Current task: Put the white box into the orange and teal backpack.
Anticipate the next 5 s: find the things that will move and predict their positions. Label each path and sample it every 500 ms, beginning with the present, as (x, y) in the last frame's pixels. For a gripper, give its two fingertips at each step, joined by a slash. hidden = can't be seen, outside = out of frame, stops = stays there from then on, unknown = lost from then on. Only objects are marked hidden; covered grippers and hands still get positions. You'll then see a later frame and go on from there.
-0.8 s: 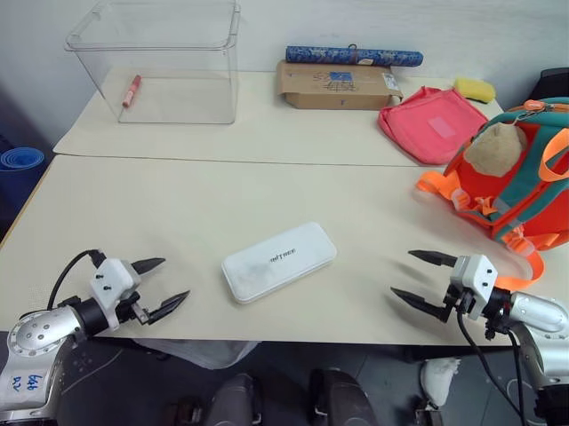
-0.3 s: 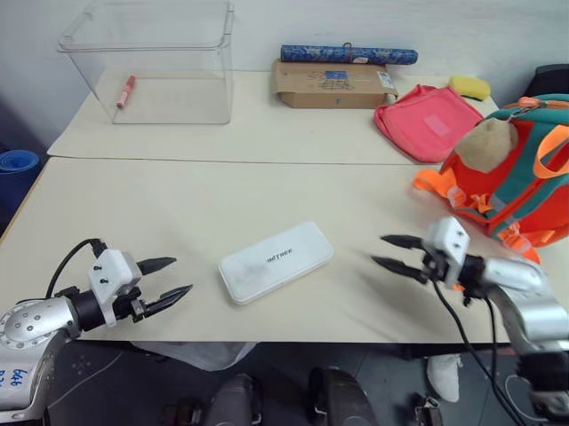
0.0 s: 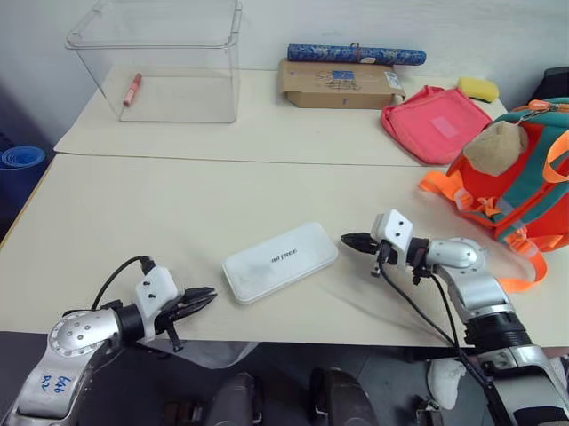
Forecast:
white box: (279, 263) (293, 265) (318, 270) (318, 270) (305, 264) (317, 256) (329, 253) (320, 253) (271, 244) (241, 214) (284, 184)
orange and teal backpack: (523, 178) (523, 178) (523, 178) (523, 178) (523, 178) (523, 178) (523, 178) (526, 170) (465, 193) (416, 215) (413, 217)
beige plush zipper charm: (496, 148) (501, 150) (500, 150) (509, 153) (515, 156) (512, 155) (499, 148) (494, 137) (387, 169) (347, 215) (351, 216)
left gripper: (214, 289)/(218, 294) (234, 264)/(235, 268) (237, 255)/(249, 269) (269, 258)/(264, 260) (294, 255)/(286, 260) (300, 257)/(295, 259) (307, 262)/(304, 261) (300, 262)/(297, 260) (252, 254)/(249, 251) (223, 226)/(220, 222) (266, 197)/(263, 190)
right gripper: (341, 236)/(341, 240) (349, 258)/(349, 262) (389, 271)/(389, 273) (376, 271)/(376, 273) (361, 269)/(361, 272) (461, 277)/(460, 279) (526, 250)/(525, 253) (490, 186)/(482, 192) (404, 224)/(394, 234) (382, 258)/(374, 271) (389, 262)/(381, 275)

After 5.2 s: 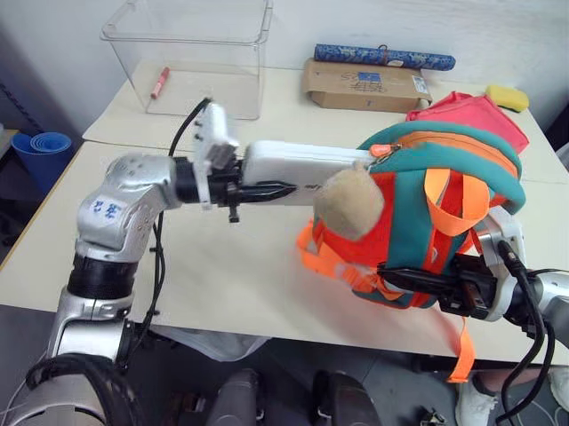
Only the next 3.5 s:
orange and teal backpack: (418, 213) (419, 215) (419, 215) (418, 215) (420, 212) (406, 207) (400, 209) (411, 205)
beige plush zipper charm: (349, 203) (345, 217) (345, 227) (345, 237) (368, 228) (303, 188) (284, 230) (291, 241)
left gripper: (297, 187)/(294, 180) (322, 208)/(321, 188) (323, 232)/(323, 197) (324, 256)/(325, 206) (357, 241)/(355, 209) (292, 193)/(288, 178) (276, 232)/(272, 217) (276, 252)/(270, 229)
right gripper: (386, 261)/(378, 272) (387, 257)/(378, 267) (388, 251)/(379, 261) (389, 246)/(380, 255) (391, 246)/(381, 255) (389, 240)/(380, 248) (397, 234)/(389, 242) (394, 227)/(385, 233)

